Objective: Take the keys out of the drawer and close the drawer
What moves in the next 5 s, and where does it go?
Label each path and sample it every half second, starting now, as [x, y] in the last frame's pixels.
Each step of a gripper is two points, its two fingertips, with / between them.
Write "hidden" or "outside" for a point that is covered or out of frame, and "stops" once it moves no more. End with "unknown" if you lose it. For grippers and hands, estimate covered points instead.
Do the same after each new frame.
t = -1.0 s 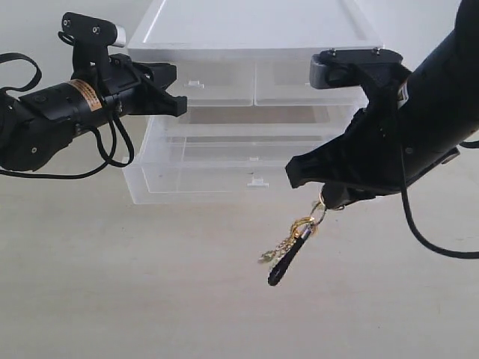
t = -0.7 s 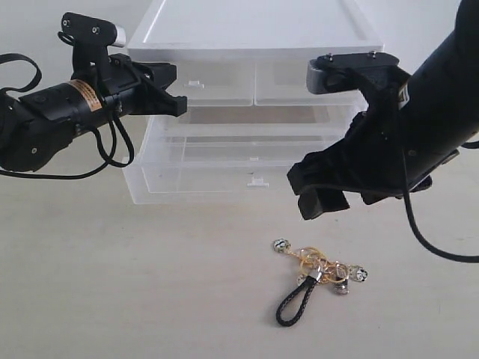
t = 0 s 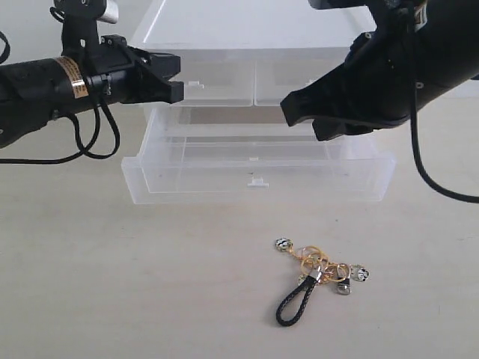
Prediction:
wide clear plastic drawer: [257, 158] [257, 158] [257, 158] [258, 151] [254, 139] [253, 128] [254, 123] stops
robot's left gripper: [181, 62]/[183, 63] [145, 140]/[147, 141] [195, 213]/[198, 214] [209, 194]/[212, 195] [197, 158]/[199, 158] [196, 127]/[198, 128] [197, 138]/[199, 139] [126, 164]/[129, 164] [121, 155]/[124, 156] stops
robot's right gripper: [320, 132]/[320, 132] [336, 185]/[336, 185] [340, 210]/[340, 210] [338, 177]/[338, 177] [317, 154]/[317, 154] [324, 116]/[324, 116] [331, 127]/[331, 127] [334, 180]/[334, 180] [349, 165]/[349, 165] outside outside

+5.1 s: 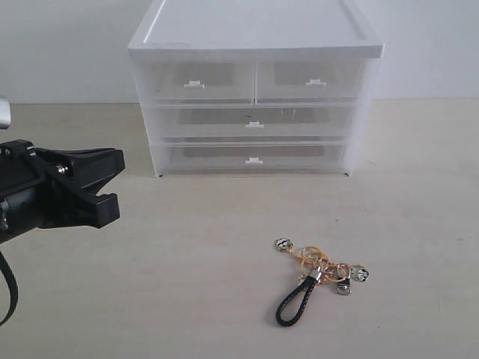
robot's left gripper: [121, 155]/[124, 156] [121, 155]/[124, 156] [121, 155]/[124, 156] [121, 155]/[124, 156] [62, 105]/[66, 107] outside outside outside stops

